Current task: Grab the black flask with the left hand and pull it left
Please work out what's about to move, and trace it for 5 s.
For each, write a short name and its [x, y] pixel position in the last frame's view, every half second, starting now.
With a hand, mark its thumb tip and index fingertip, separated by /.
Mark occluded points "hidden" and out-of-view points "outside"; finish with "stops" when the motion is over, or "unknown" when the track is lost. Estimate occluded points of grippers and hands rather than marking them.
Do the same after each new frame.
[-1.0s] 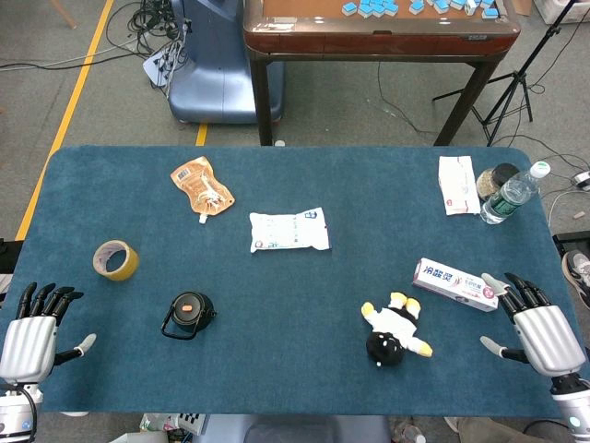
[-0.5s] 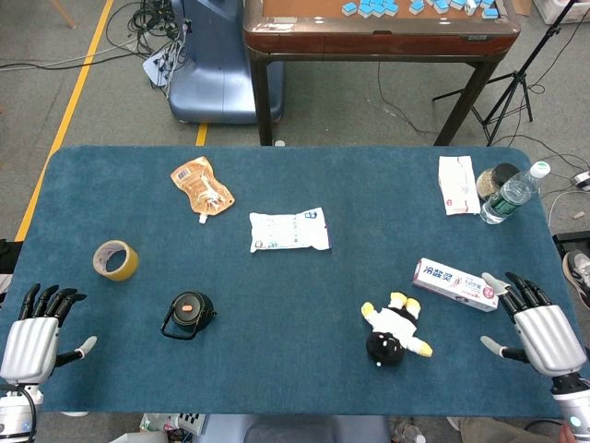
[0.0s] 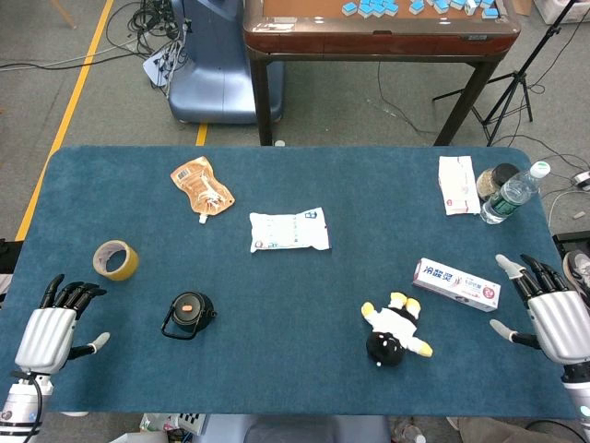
left robot hand: [109, 334]/[106, 292] [150, 334]/[152, 294] [194, 336]/[197, 291] [214, 336]/[222, 288] [204, 333]/[215, 287] [185, 332]/[193, 288] [190, 342]/[183, 300] [189, 349]/[177, 308] [188, 354]/[175, 314] [190, 357]/[176, 319] [191, 359]/[177, 324]
right robot hand: [490, 321]/[497, 256] [497, 311]/[505, 245] [504, 311]/[515, 244] [511, 316]/[524, 249] [513, 319]/[527, 251] [512, 320]/[524, 253] stops

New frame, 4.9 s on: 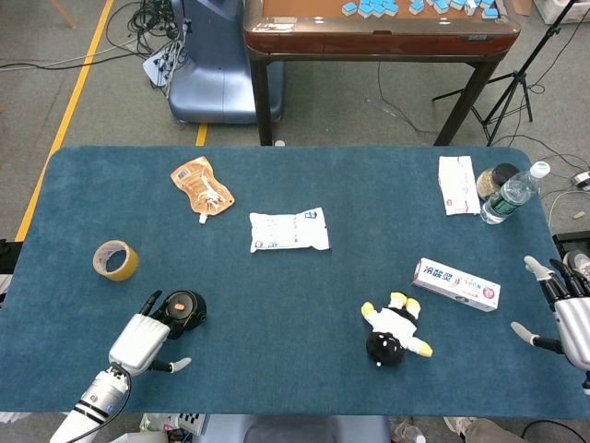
black flask with handle: [183, 312] [183, 314] [184, 316] [185, 317] [183, 316] [164, 307] [156, 305] stops
left robot hand: [191, 359]/[177, 323] [193, 361]/[178, 327] [199, 357]/[180, 327] [206, 340]/[183, 319] [202, 314]/[181, 307] [183, 297]/[160, 294] [172, 293]/[150, 291] [167, 288]/[148, 289] stops
right robot hand: [513, 323]/[525, 258] [513, 324]/[527, 258] [515, 323]/[530, 257] [517, 320]/[534, 255] [516, 318]/[535, 253] [517, 318]/[536, 253] [518, 320]/[537, 255] [519, 320]/[539, 256] stops

